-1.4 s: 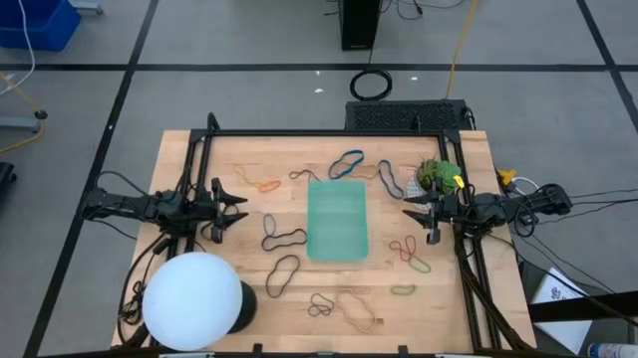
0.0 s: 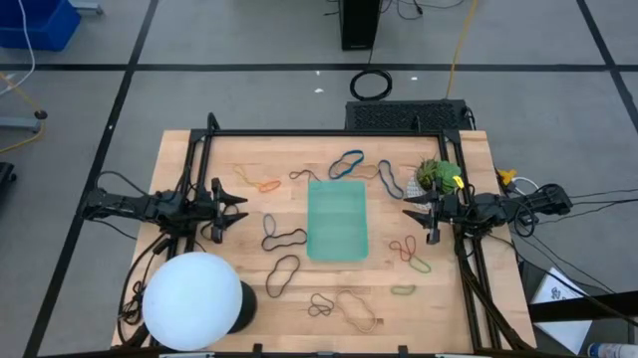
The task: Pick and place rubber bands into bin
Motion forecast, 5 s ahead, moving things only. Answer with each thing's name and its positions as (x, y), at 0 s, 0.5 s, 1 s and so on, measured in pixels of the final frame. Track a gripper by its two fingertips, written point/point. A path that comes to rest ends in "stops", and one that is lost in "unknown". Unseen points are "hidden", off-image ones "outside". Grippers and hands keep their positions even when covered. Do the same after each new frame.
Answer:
robot's left gripper: (248, 201)/(249, 214) (248, 199)/(249, 212) (248, 199)/(249, 212) (248, 198)/(249, 211) (244, 187)/(247, 199) (243, 186)/(250, 195) (222, 194)/(232, 201) (221, 199)/(231, 206) (223, 204)/(233, 210) (227, 206)/(231, 209) (231, 204)/(232, 205)

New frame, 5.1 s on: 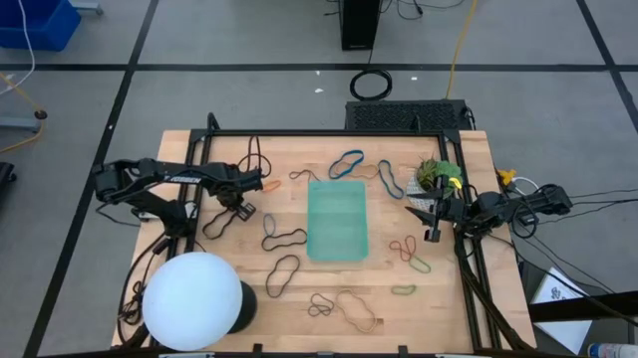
black rubber band: (220, 222) (221, 222) (222, 221) (252, 214) (317, 198) (327, 196) (341, 213) (339, 225) stops
small gray-blue rubber band: (269, 225) (269, 225) (269, 225) (269, 225) (285, 223) stops
robot's left gripper: (232, 204)/(232, 204) (232, 204)/(233, 204) (235, 203)/(235, 204) (272, 209)/(272, 210) (326, 186)/(326, 186) (339, 188)/(339, 188) (348, 206)/(348, 207) (344, 216)/(344, 217) (344, 214)/(344, 216) (342, 215)/(342, 216) (331, 205)/(331, 208)

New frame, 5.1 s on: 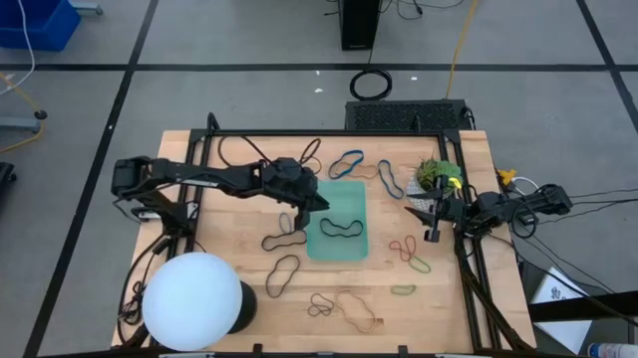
black rubber band: (284, 240) (284, 240) (284, 240) (284, 240) (284, 240) (284, 240) (284, 240) (283, 240) (291, 240) (300, 240) (325, 223)
robot's left gripper: (328, 205)/(329, 208) (321, 212)/(321, 223) (294, 221)/(295, 233) (292, 218)/(293, 231) (293, 223)/(295, 235) (295, 228)/(297, 240) (296, 232)/(297, 235) (295, 233)/(295, 233) (290, 228)/(290, 228) (310, 233)/(310, 234) (331, 214)/(331, 215)

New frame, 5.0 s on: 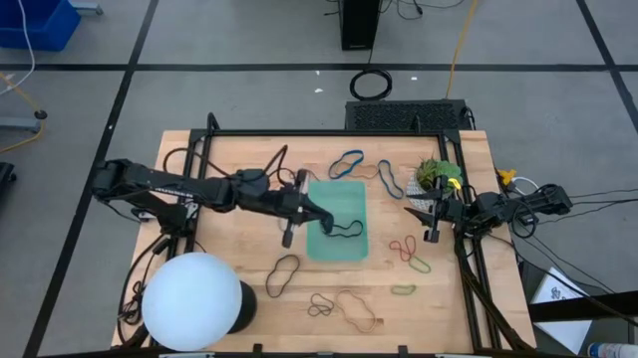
black rubber band: (325, 223) (336, 214) (341, 216) (344, 221) stops
robot's left gripper: (331, 214)/(331, 215) (342, 202)/(342, 203) (345, 206)/(345, 207) (343, 211)/(343, 213) (343, 211)/(343, 213) (343, 211)/(343, 213) (342, 207)/(344, 217) (322, 200)/(324, 212) (309, 220)/(309, 232) (283, 206)/(288, 216) (275, 209)/(282, 217)

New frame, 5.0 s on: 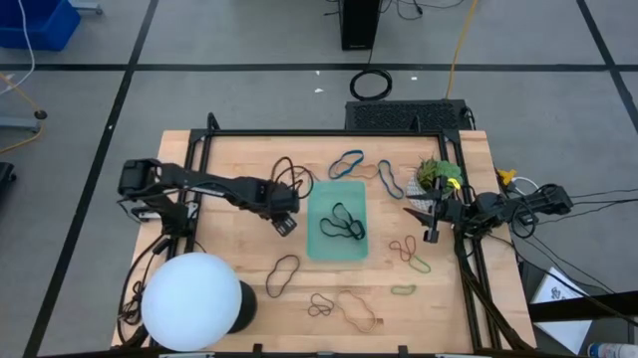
small gray-blue rubber band: hidden hidden hidden hidden (292, 210) (310, 215) (324, 220) (326, 225) stops
robot's left gripper: (275, 209)/(282, 217) (274, 213)/(281, 221) (278, 217)/(281, 220) (281, 219)/(281, 219) (284, 211)/(285, 212) (311, 203)/(312, 204) (327, 210)/(327, 211) (329, 219)/(330, 220) stops

